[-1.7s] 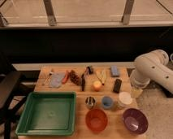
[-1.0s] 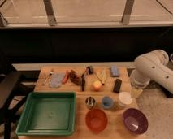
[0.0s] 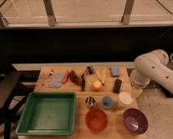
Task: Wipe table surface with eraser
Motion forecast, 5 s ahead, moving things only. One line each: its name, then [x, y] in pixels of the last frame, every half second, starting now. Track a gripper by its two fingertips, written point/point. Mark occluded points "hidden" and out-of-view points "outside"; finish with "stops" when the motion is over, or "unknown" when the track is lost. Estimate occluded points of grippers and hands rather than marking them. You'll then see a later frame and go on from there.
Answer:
robot's right gripper: [133, 98]/[129, 82] [133, 98]/[128, 82] [136, 92]/[125, 79] [132, 84]/[120, 72] [127, 79]/[117, 68] [129, 81]/[119, 71] [130, 83]/[121, 73] [130, 83]/[120, 73] [127, 86]/[116, 78] [125, 89]/[114, 81] [125, 90]/[114, 81]

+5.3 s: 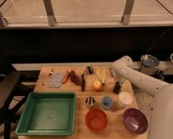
black eraser: [118, 87] [116, 87] [116, 88] [118, 88] [114, 85] [111, 89] [114, 93] [119, 89] [117, 88] [114, 86] [116, 88]
robot's right gripper: [122, 88]/[115, 83] [119, 85]/[119, 84] [119, 87]/[118, 86] [121, 86]/[120, 85] [116, 83]/[115, 83] [113, 87]/[112, 86] [116, 92]/[116, 91] [122, 88]/[122, 87] [117, 84]/[116, 84] [116, 85]/[115, 84] [110, 87]/[109, 87]

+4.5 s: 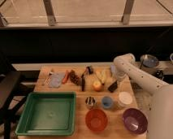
black eraser: [114, 86] [116, 88] [119, 90] [122, 91] [117, 87] [113, 89] [115, 92] [118, 89] [115, 86] [115, 87] [116, 88]
robot's right gripper: [116, 85]/[115, 84] [110, 87]/[109, 87] [116, 91]/[115, 91] [125, 90]/[124, 89] [120, 85]/[119, 84] [114, 86]/[113, 85] [119, 92]/[119, 91] [122, 87]/[121, 86] [116, 84]/[115, 83] [111, 88]/[111, 87] [117, 92]/[116, 92]

